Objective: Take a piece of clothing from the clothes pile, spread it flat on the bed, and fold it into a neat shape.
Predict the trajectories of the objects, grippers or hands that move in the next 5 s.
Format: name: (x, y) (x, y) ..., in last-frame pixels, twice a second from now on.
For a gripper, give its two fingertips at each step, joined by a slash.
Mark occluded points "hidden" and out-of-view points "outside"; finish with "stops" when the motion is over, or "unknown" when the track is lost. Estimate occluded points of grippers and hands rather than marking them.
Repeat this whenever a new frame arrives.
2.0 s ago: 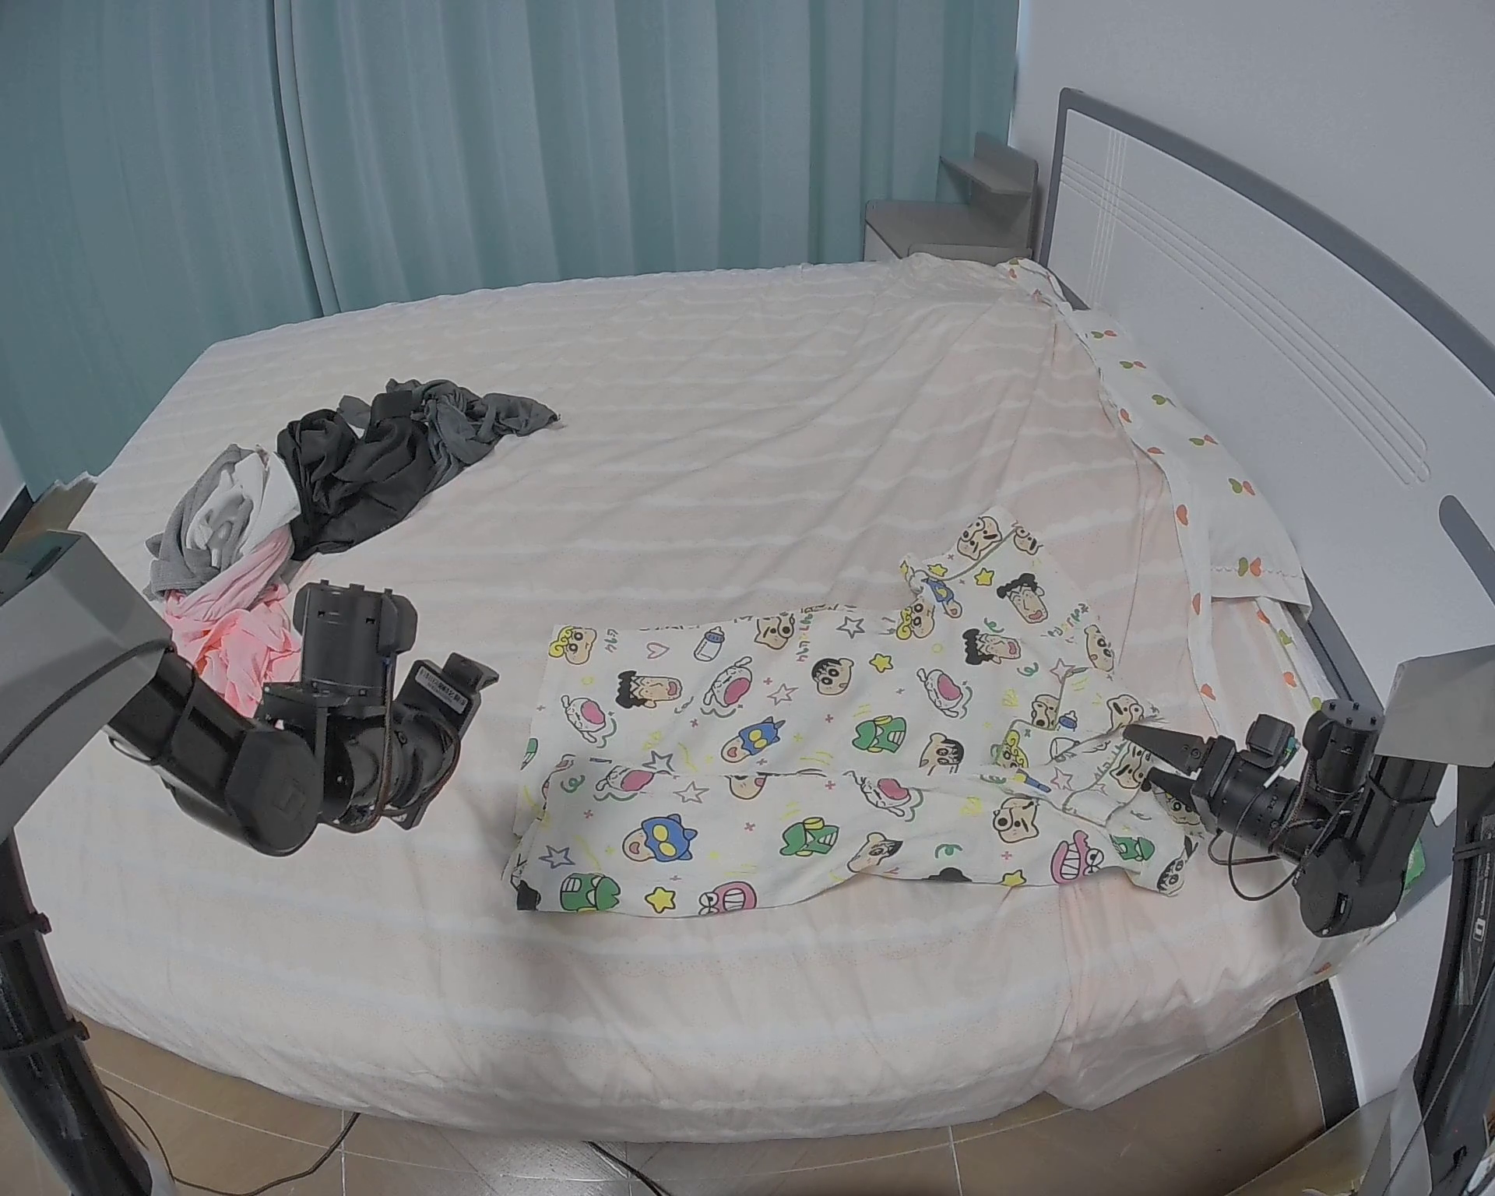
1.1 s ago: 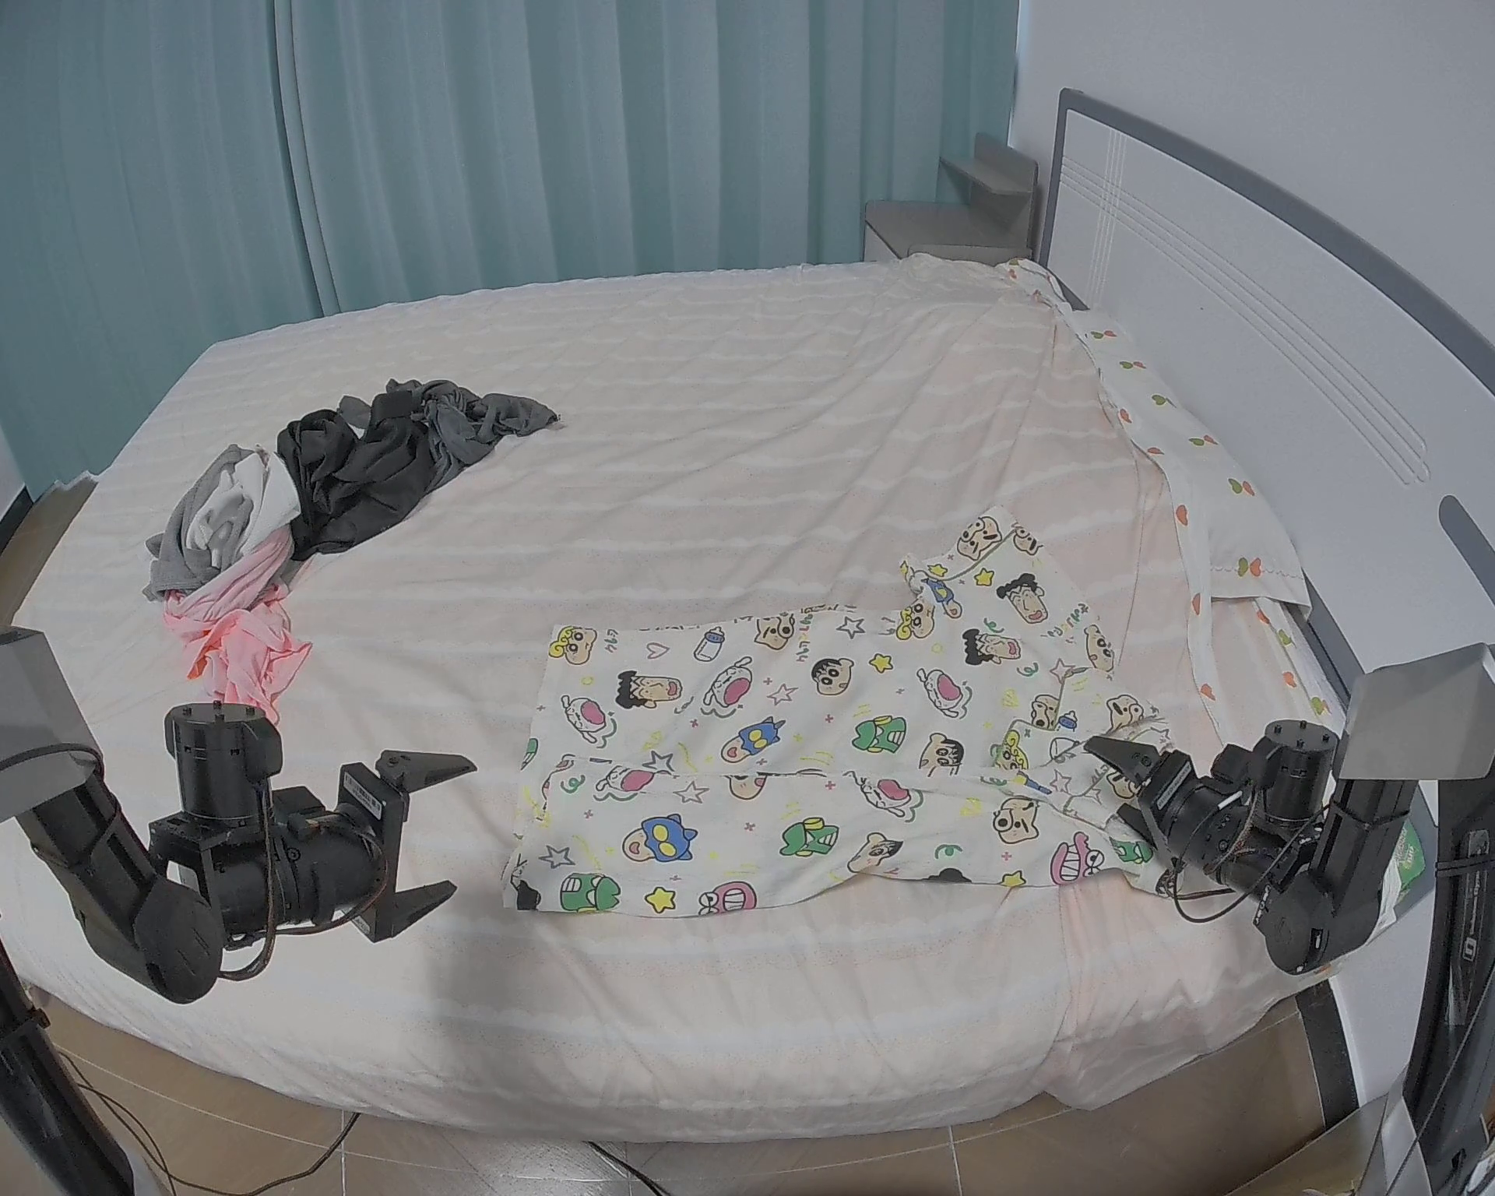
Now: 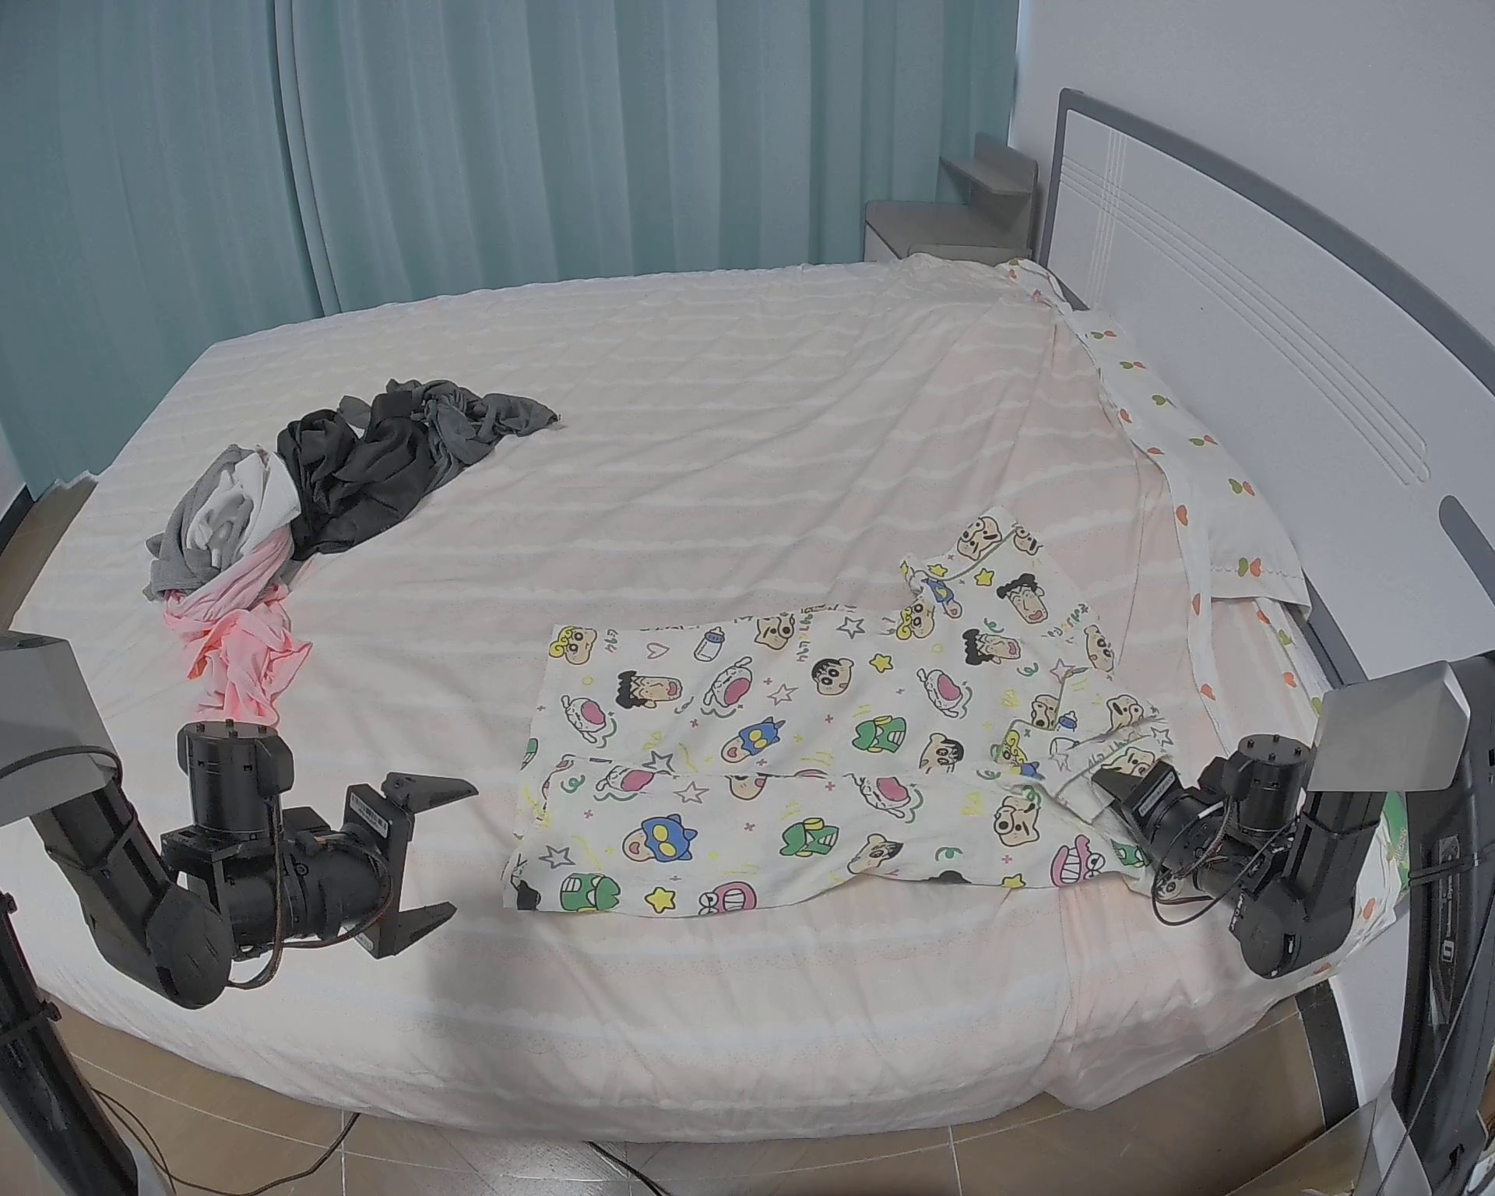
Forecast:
robot's right gripper: (1101, 769)/(1109, 783) (1113, 764)/(1115, 767) (1120, 743)/(1122, 746) (1124, 703)/(1126, 707) (1123, 680)/(1125, 684) (1128, 733)/(1131, 737) (1121, 782)/(1123, 785) (1118, 817)/(1120, 820) (1105, 861)/(1108, 864) (1090, 834)/(1140, 901) (1135, 752)/(1175, 827)

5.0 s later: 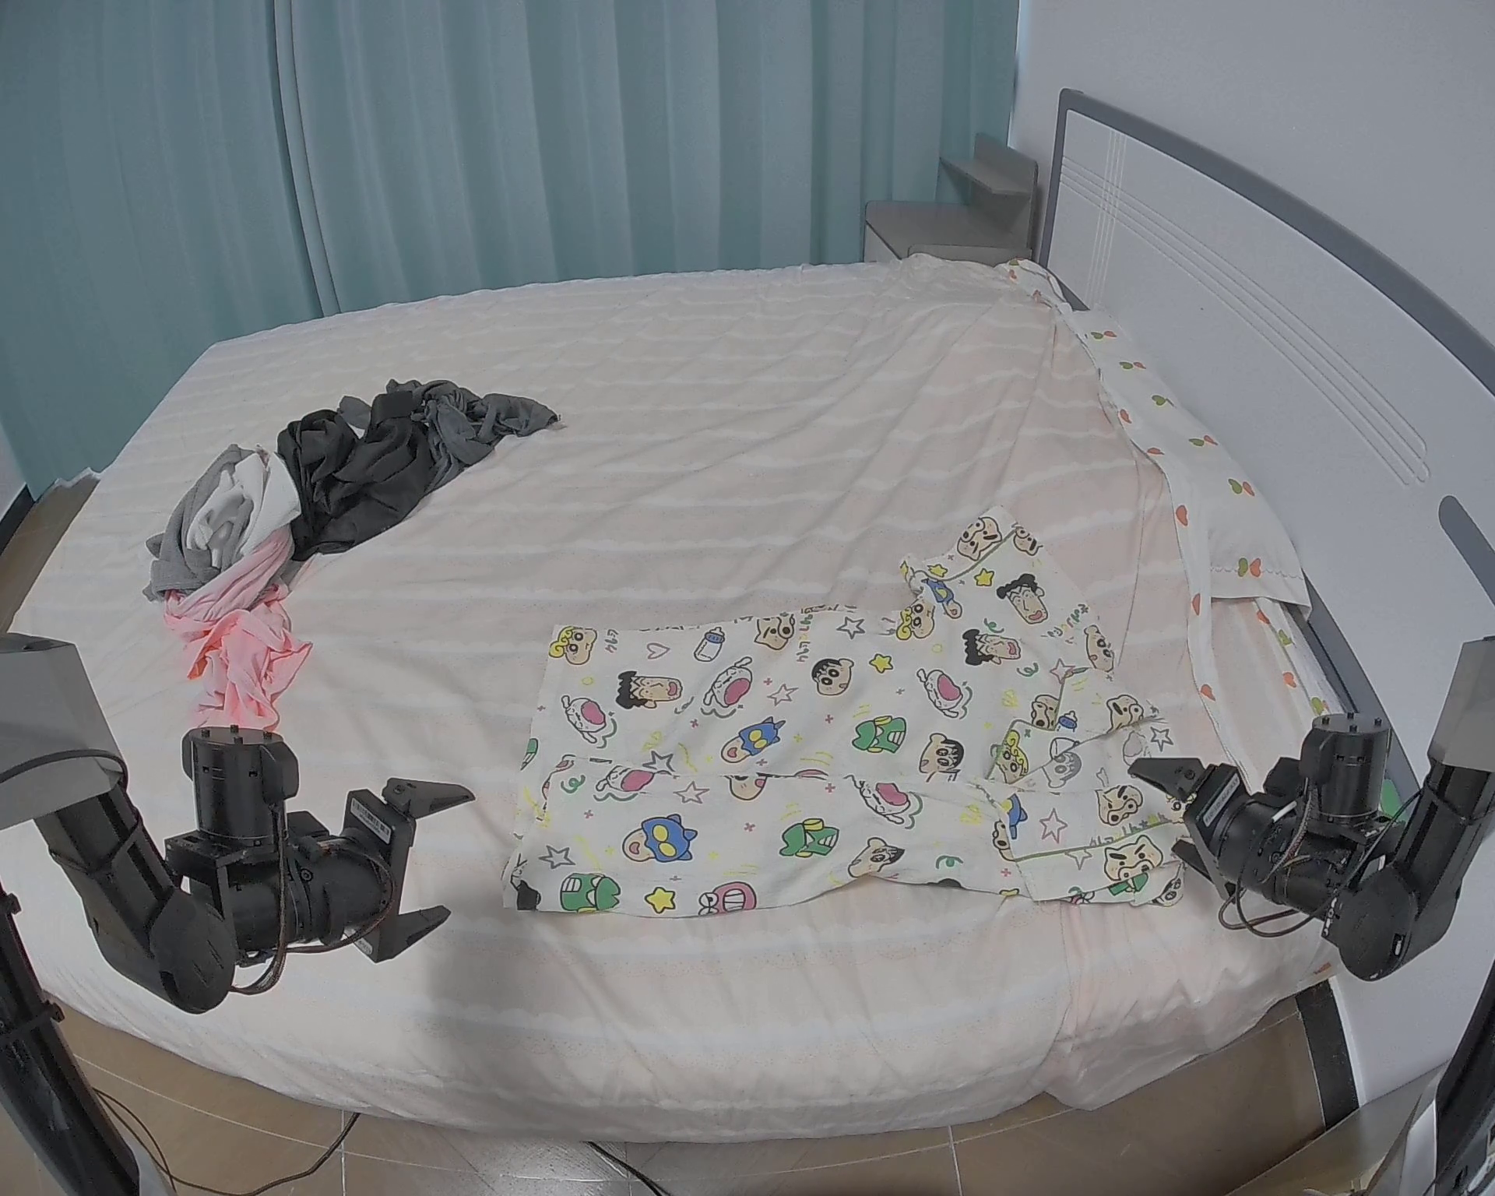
cartoon print pajama shirt: (862, 750) (865, 786) (872, 850) (874, 871) stops
robot's left gripper: (445, 905)/(465, 795) (466, 889)/(484, 782) (462, 901)/(493, 806) (467, 821)/(531, 756) (494, 774)/(572, 734) (529, 773)/(607, 735) (542, 737)/(546, 735) (529, 718)/(533, 716) stops
robot's right gripper: (1135, 752)/(1175, 827) (1141, 703)/(1165, 785) (1144, 716)/(1169, 796) (1146, 717)/(1171, 795) (1144, 726)/(1171, 802) (1139, 737)/(1172, 806) (1127, 721)/(1182, 762) (1072, 652)/(1140, 669) (1016, 676)/(1090, 670) (1035, 670)/(1065, 668) (1074, 658)/(1077, 658)

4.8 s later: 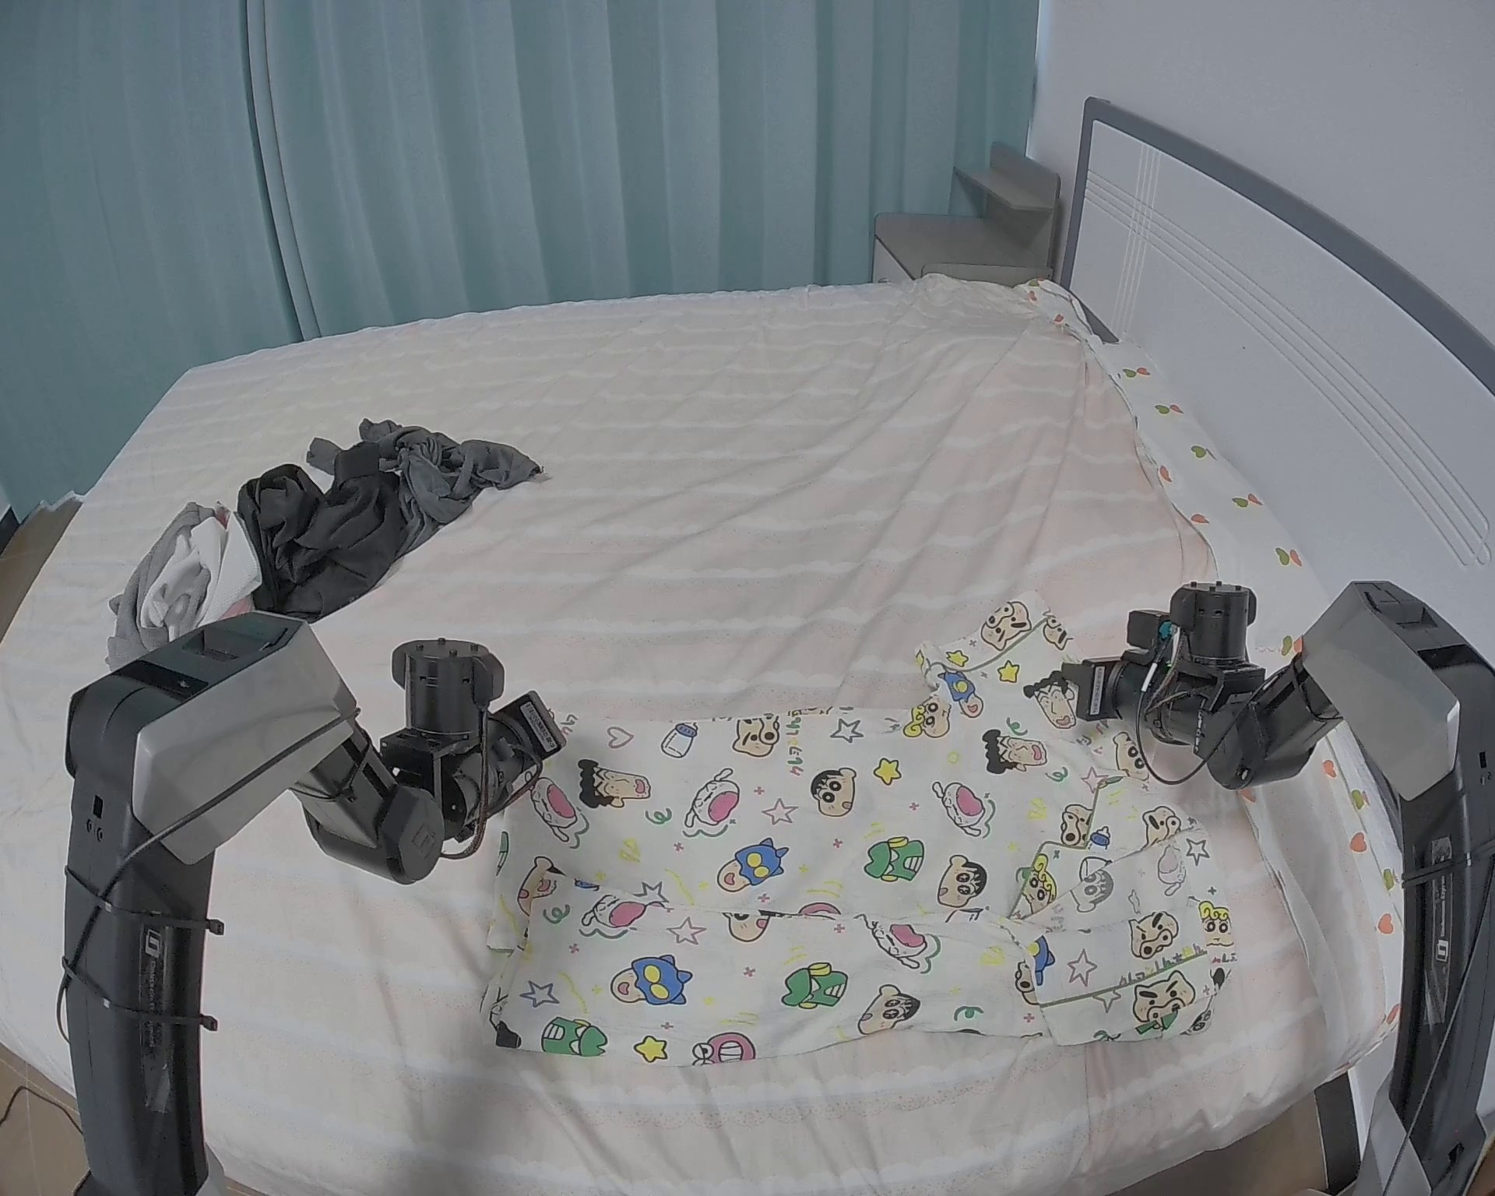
robot's left gripper: (522, 717)/(526, 714) (519, 709)/(523, 707) (517, 707)/(521, 705) (517, 709)/(521, 706) (514, 705)/(518, 702) (506, 694)/(510, 691) (496, 677)/(501, 675) (500, 681)/(505, 679) stops
robot's right gripper: (1064, 653)/(1068, 652) (1081, 659)/(1085, 658) (1063, 674)/(1071, 674) (1006, 655)/(1069, 656) (1025, 664)/(1030, 664) (1045, 648)/(1048, 649) (1046, 661)/(1049, 661) (1040, 657)/(1094, 655) (1057, 715)/(1109, 707) (1037, 719)/(1086, 708) (1058, 714)/(1060, 714)

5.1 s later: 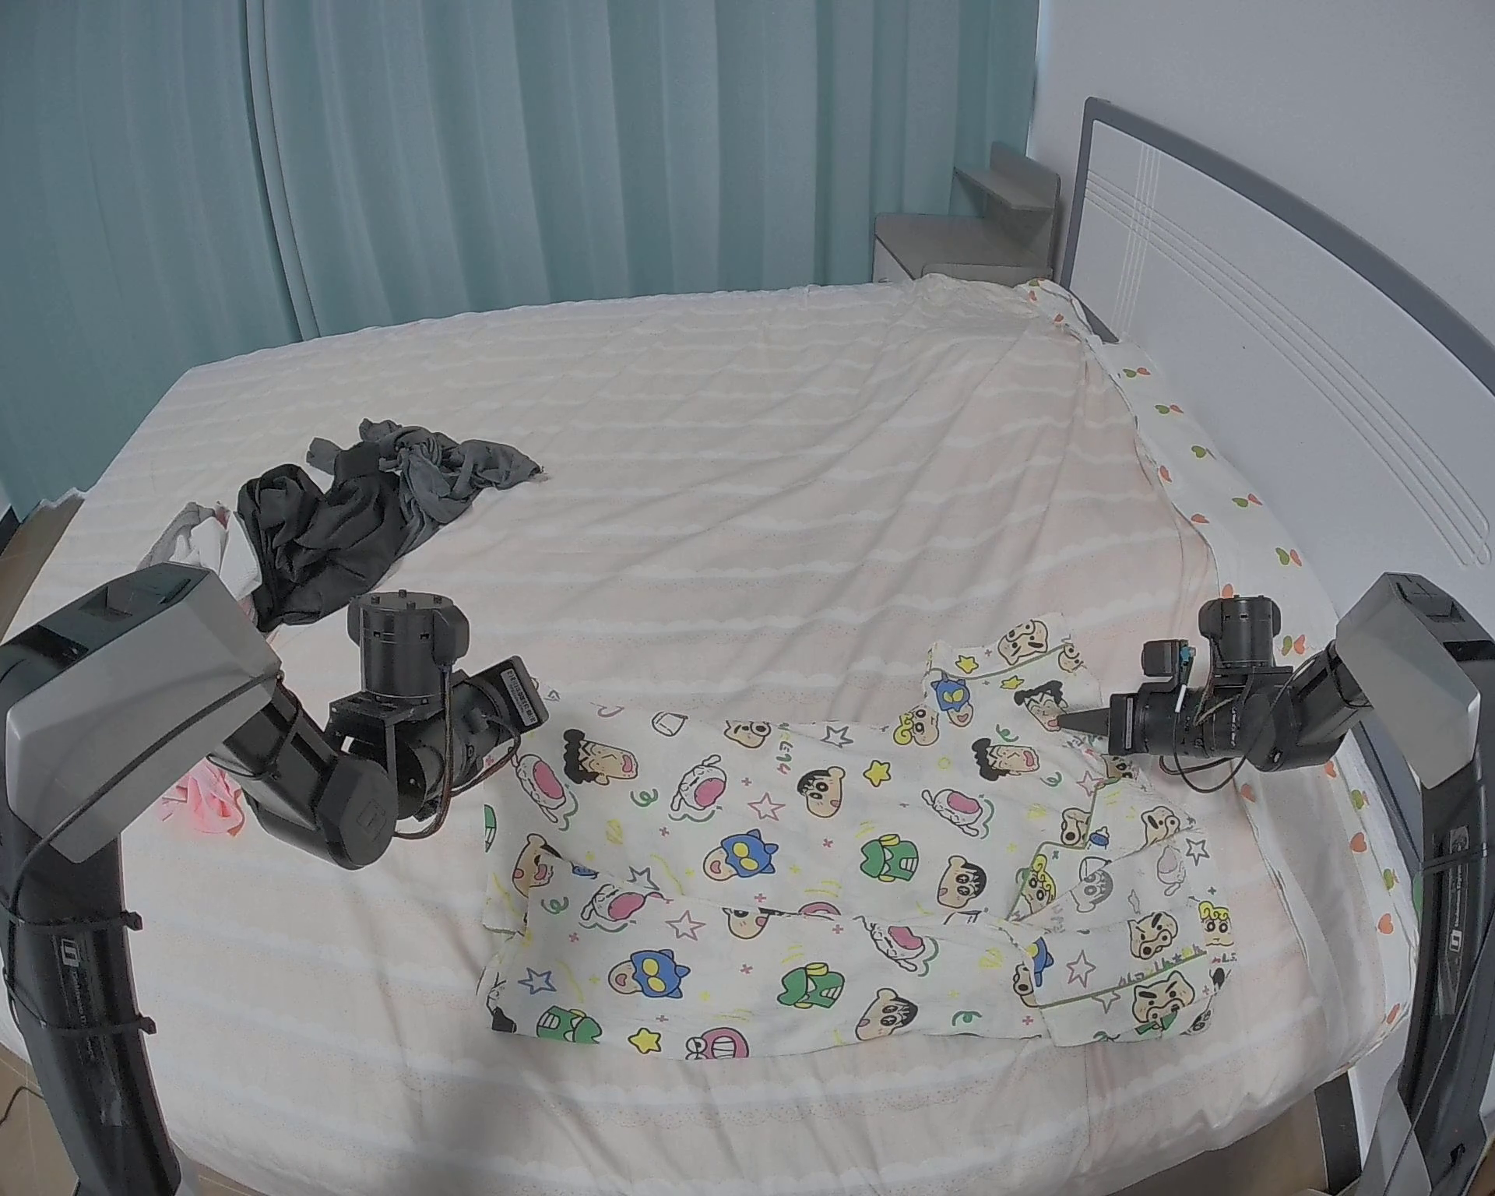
cartoon print pajama shirt: (857, 867) (856, 871) (856, 874) (855, 878) (857, 903) (860, 927) stops
robot's left gripper: (504, 682)/(509, 680) (494, 657)/(498, 655) (481, 659)/(485, 657) (485, 704)/(490, 703) (482, 748)/(487, 747) (493, 811)/(498, 811) (496, 852)/(501, 851) (494, 860)/(503, 858) (431, 871)/(525, 849) (402, 899)/(468, 835) (379, 1002)/(410, 912)
robot's right gripper: (1059, 709)/(1061, 709) (1080, 694)/(1082, 694) (1098, 679)/(1099, 679) (1119, 705)/(1121, 705) (1136, 791)/(1137, 791) (1132, 848)/(1133, 847) (1129, 901)/(1130, 900) (1125, 922)/(1127, 920) (1166, 893)/(1196, 881) (1204, 816)/(1234, 816) (1102, 789)/(1157, 789)

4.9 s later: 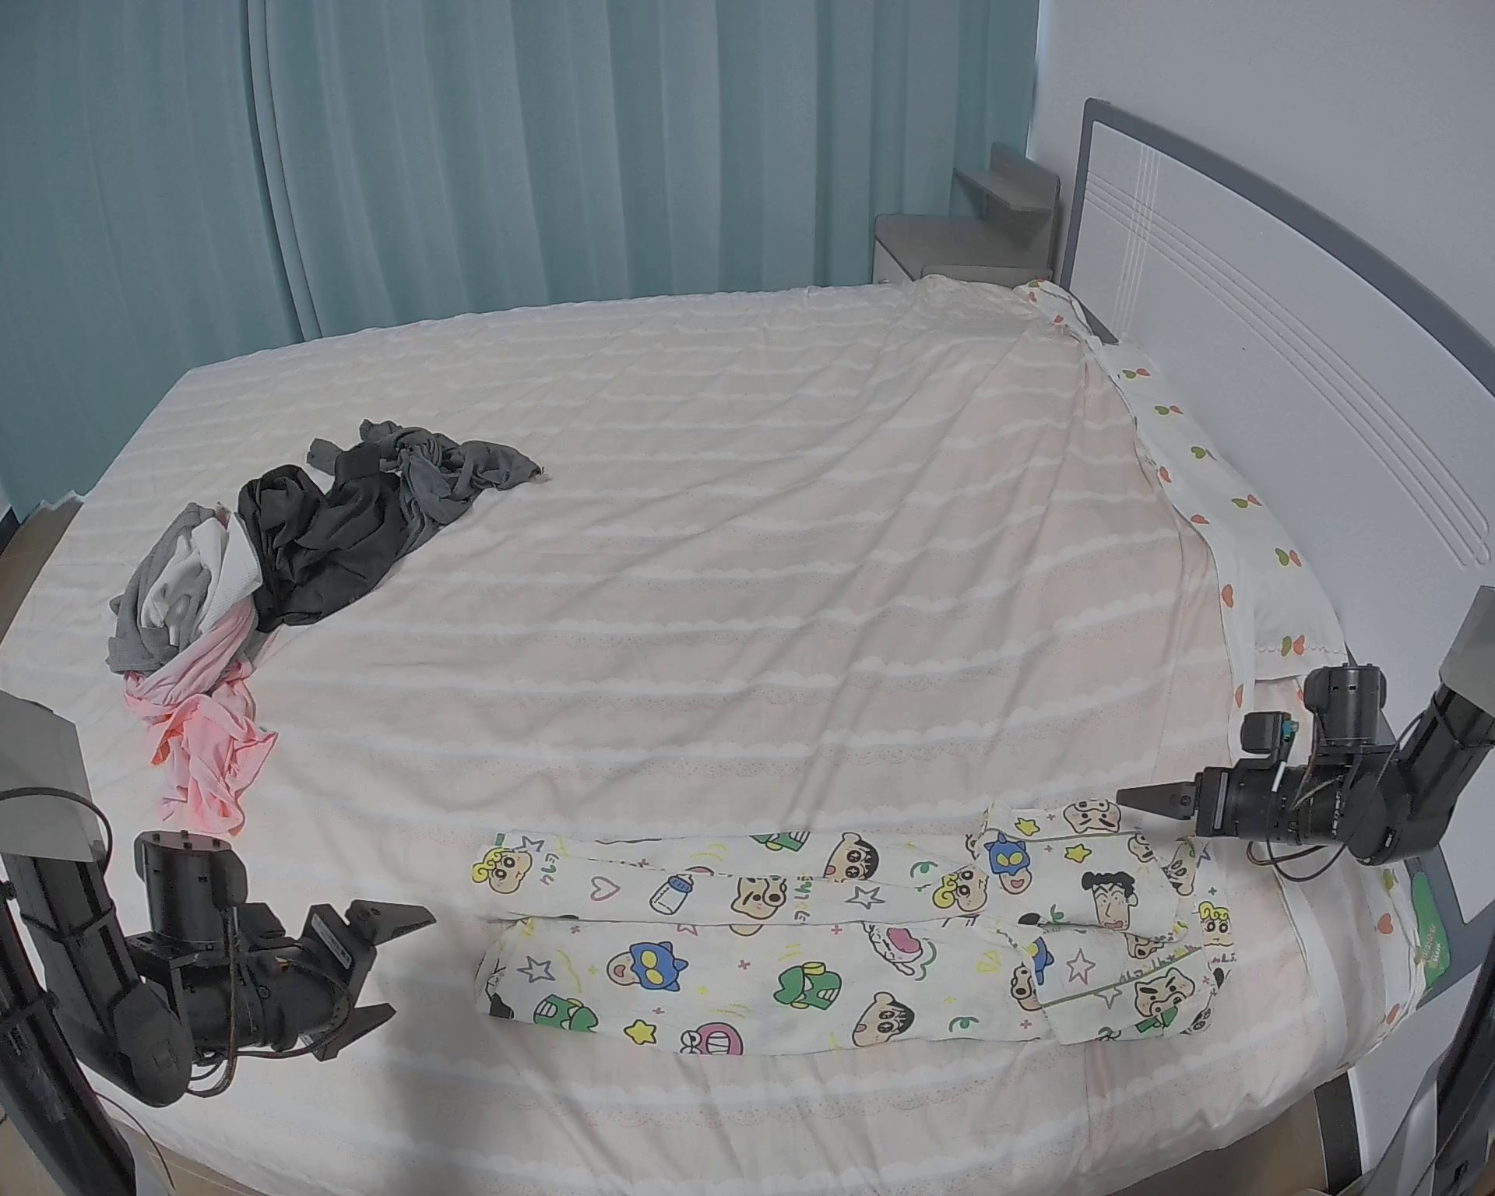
robot's right gripper: (1115, 786)/(1169, 788) (1077, 807)/(1132, 805) (1081, 804)/(1138, 802) (1079, 816)/(1119, 815) (1099, 803)/(1101, 803) (1112, 808)/(1114, 808) (1126, 818)/(1128, 817) (1114, 854)/(1115, 852) (1108, 866)/(1109, 864) (1119, 818)/(1122, 817) (1112, 823)/(1114, 822)

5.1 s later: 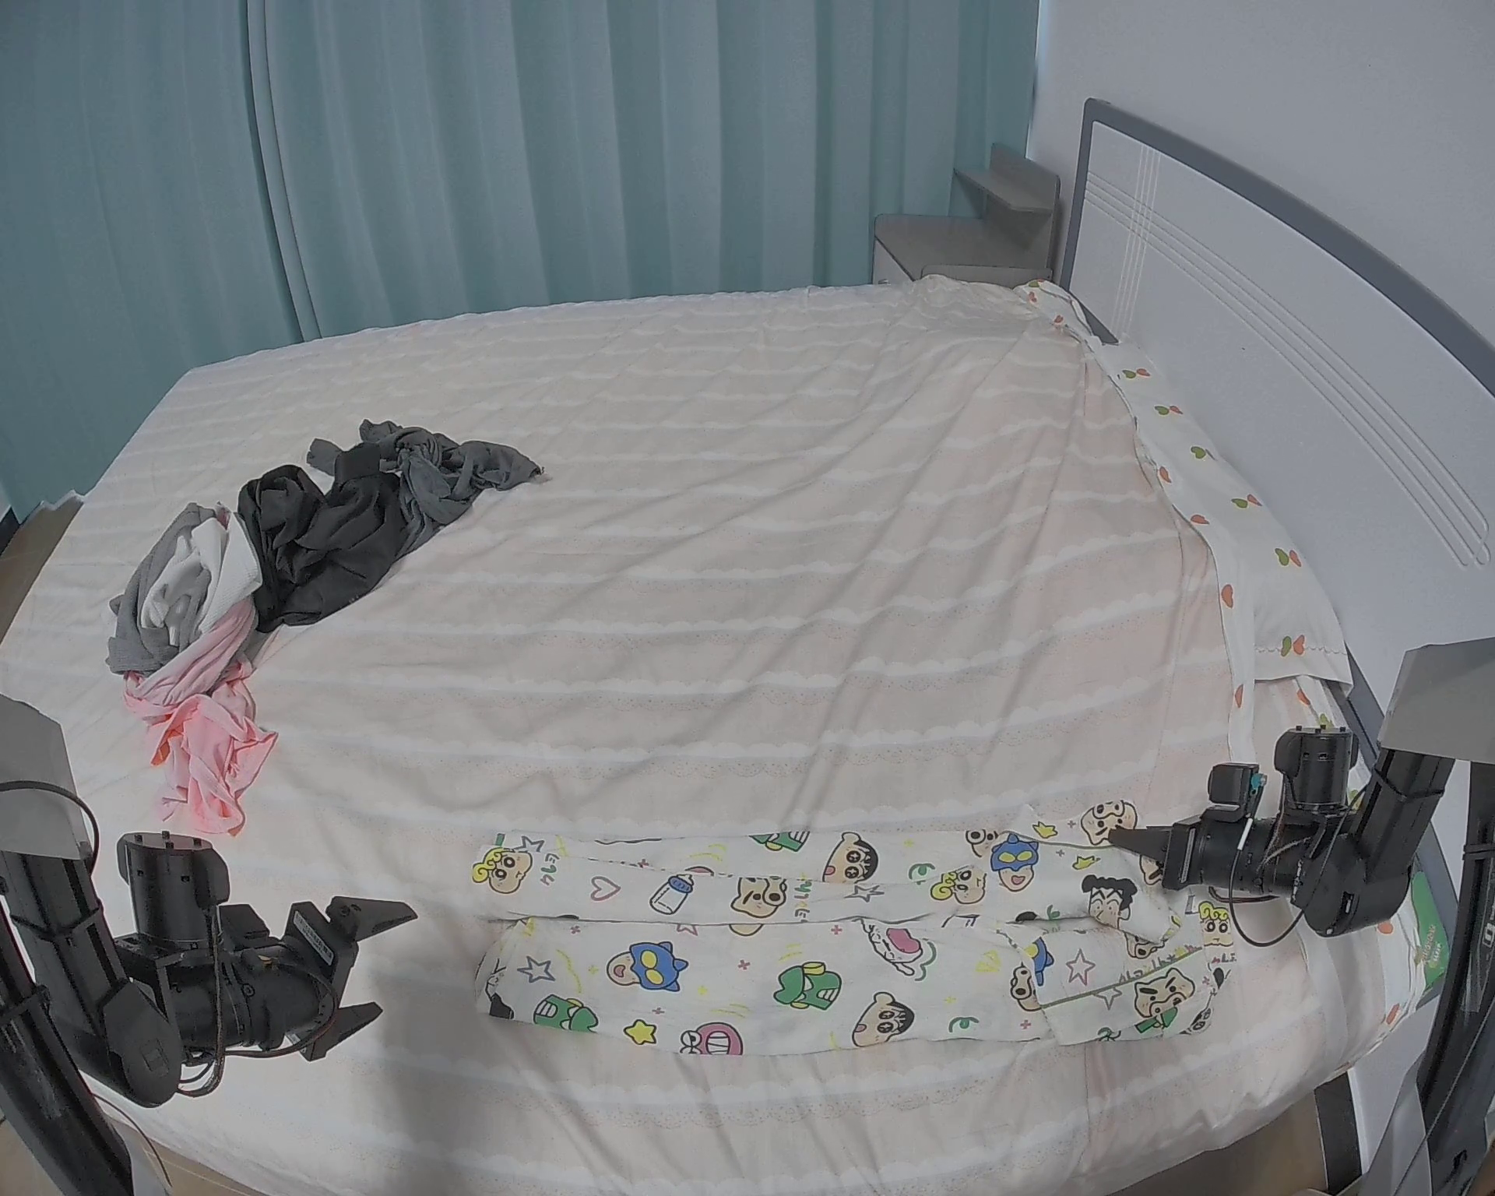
robot's left gripper: (375, 1003)/(405, 912) (374, 1003)/(405, 912) (375, 1003)/(405, 913) (375, 1003)/(405, 913) (390, 986)/(426, 900) (446, 943)/(503, 861) (461, 887)/(523, 812) (488, 860)/(536, 802) (509, 833)/(512, 829) (505, 812)/(509, 809) (459, 882)/(526, 836)
robot's right gripper: (1109, 824)/(1113, 823) (1101, 764)/(1149, 764) (1053, 828)/(1106, 823) (1061, 843)/(1115, 849) (1086, 789)/(1140, 801) (1193, 733)/(1225, 781) (1213, 737)/(1239, 783) stops

